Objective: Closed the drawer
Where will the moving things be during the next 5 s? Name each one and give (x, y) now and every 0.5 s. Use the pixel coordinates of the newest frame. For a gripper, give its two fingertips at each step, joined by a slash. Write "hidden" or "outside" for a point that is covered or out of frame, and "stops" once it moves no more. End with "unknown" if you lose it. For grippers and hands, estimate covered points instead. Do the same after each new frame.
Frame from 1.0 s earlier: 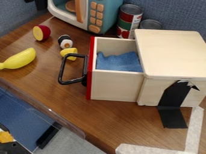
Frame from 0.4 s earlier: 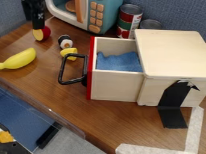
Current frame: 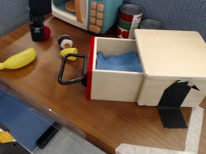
wooden drawer with red front and black handle: (113, 68) (113, 68) (113, 68) (113, 68) (114, 68) (130, 70) (145, 71) (153, 71) (156, 71) (159, 71) (161, 71)
black robot gripper: (38, 41)/(38, 36) (34, 61)/(34, 56) (34, 75)/(34, 69) (44, 78)/(44, 73) (53, 81)/(53, 76) (69, 81)/(69, 75) (85, 81)/(85, 75) (90, 79)/(90, 73) (86, 73)/(86, 68) (83, 68)/(83, 62) (81, 65)/(81, 59)

